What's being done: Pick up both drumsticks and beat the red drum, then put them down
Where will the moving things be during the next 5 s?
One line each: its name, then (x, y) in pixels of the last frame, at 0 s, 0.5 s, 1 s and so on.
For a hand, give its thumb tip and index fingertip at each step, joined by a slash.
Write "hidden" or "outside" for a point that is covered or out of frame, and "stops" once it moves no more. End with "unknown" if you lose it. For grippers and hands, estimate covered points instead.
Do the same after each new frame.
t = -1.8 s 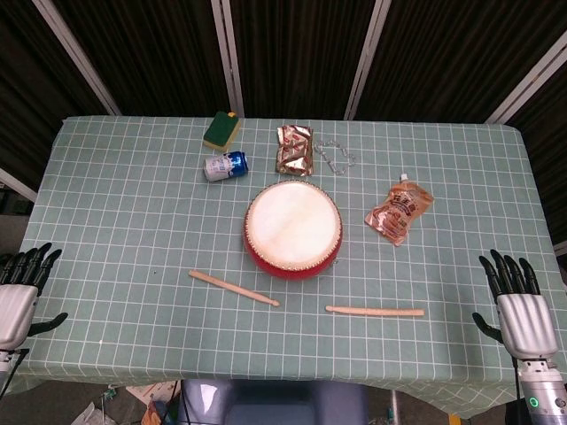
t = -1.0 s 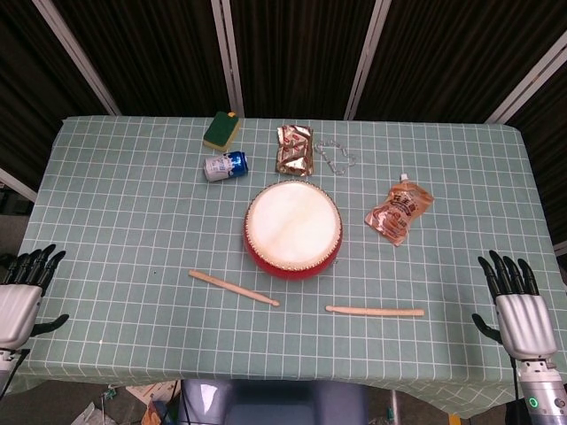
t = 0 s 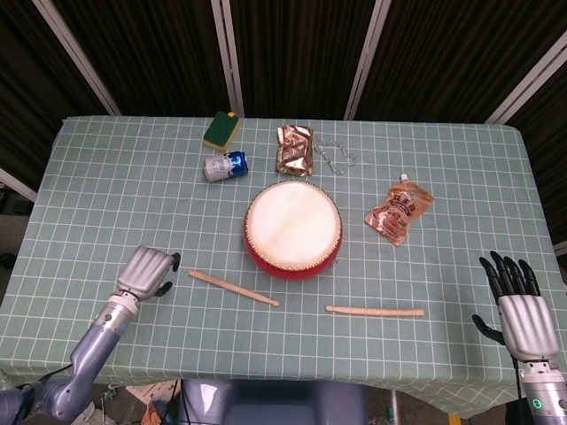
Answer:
wooden drumstick: (234, 289) (234, 289) (234, 289) (232, 285) (191, 267) (154, 264) (137, 267) stops
left robot hand: (171, 283)/(175, 269) (200, 284)/(208, 269) (207, 286)/(214, 273) (209, 282)/(213, 272) (164, 266)/(166, 256) (127, 267)/(127, 256) (113, 271)/(113, 260) stops
right robot hand: (473, 316)/(481, 259) (472, 316)/(481, 259) (473, 317)/(482, 259) (473, 317)/(483, 259) (461, 321)/(464, 272) (428, 325)/(427, 294) (405, 323)/(403, 302) (405, 319)/(403, 303) (406, 317)/(405, 304) stops

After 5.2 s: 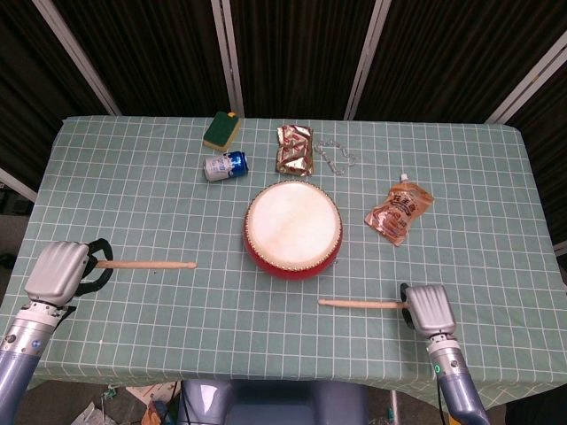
wooden drumstick: (134, 265) (136, 257) (150, 230) (174, 202) (192, 186) (195, 184) (189, 188) (202, 193) (239, 190) (271, 186) (241, 212)
wooden drumstick: (371, 305) (390, 275) (396, 246) (371, 237) (347, 226) (349, 198) (354, 224) (389, 195) (414, 192) (425, 196) (430, 199)
left robot hand: (111, 269)/(110, 259) (112, 261)/(112, 251) (125, 233)/(125, 223) (151, 205)/(150, 194) (169, 189)/(169, 179) (170, 187)/(170, 176) (165, 191)/(165, 180) (176, 195)/(177, 184) (212, 193)/(213, 182) (245, 189)/(245, 179) (222, 217)/(224, 207)
right robot hand: (405, 311)/(404, 300) (425, 287)/(426, 275) (430, 264)/(433, 252) (405, 254)/(408, 242) (382, 242)/(385, 231) (384, 220)/(388, 209) (392, 235)/(393, 224) (423, 214)/(426, 203) (446, 216)/(450, 204) (455, 219)/(460, 208) (458, 222)/(464, 210)

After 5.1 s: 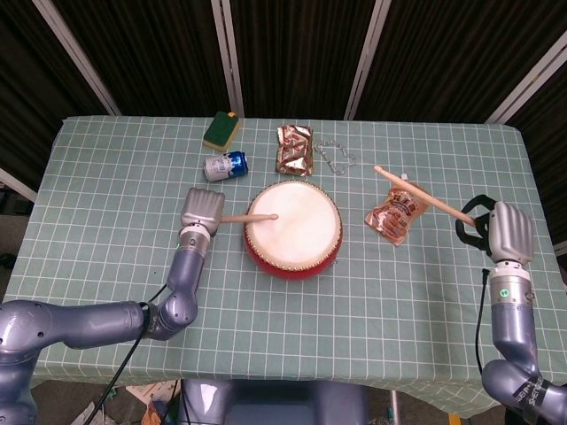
wooden drumstick: (232, 219) (230, 179) (190, 160) (167, 156) (165, 165) (184, 178) (220, 188) (250, 191) (260, 196) (231, 214) (213, 220)
wooden drumstick: (431, 199) (415, 203) (367, 204) (329, 209) (331, 219) (362, 210) (401, 199) (414, 200) (419, 200) (425, 205) (425, 229)
left robot hand: (215, 224)/(217, 214) (206, 183)/(207, 172) (167, 166)/(166, 155) (144, 162)/(142, 151) (141, 170)/(140, 159) (159, 181)/(159, 170) (195, 190)/(195, 180) (224, 192)/(225, 182) (235, 197)/(237, 187) (209, 217)/(211, 207) (187, 221)/(188, 210)
right robot hand: (459, 222)/(464, 211) (446, 222)/(450, 211) (405, 221)/(408, 209) (367, 222)/(369, 210) (366, 227)/(367, 216) (396, 222)/(398, 211) (434, 219)/(438, 208) (445, 222)/(449, 211) (448, 222)/(453, 211) (455, 226)/(460, 215) (457, 247)/(461, 236)

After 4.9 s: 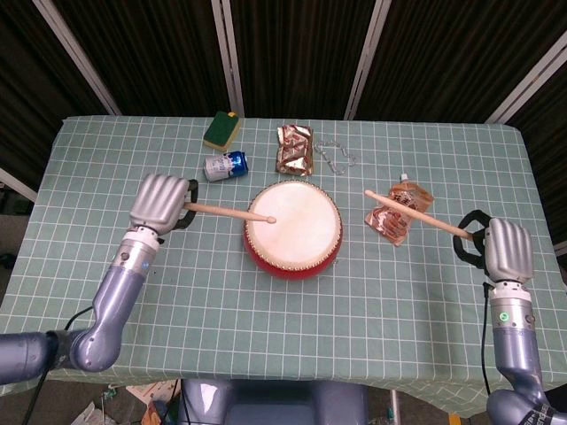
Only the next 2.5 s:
wooden drumstick: (220, 211) (185, 255) (197, 279) (206, 282) (219, 282) (221, 285)
wooden drumstick: (425, 218) (425, 275) (425, 305) (418, 305) (420, 311) (419, 323)
left robot hand: (193, 212)/(194, 201) (162, 257)/(163, 246) (173, 280)/(175, 269) (182, 282)/(183, 273) (190, 295)/(197, 263) (187, 295)/(196, 246)
right robot hand: (456, 237)/(461, 227) (461, 286)/(462, 275) (459, 313)/(459, 302) (454, 312)/(453, 301) (457, 312)/(455, 300) (461, 315)/(456, 279)

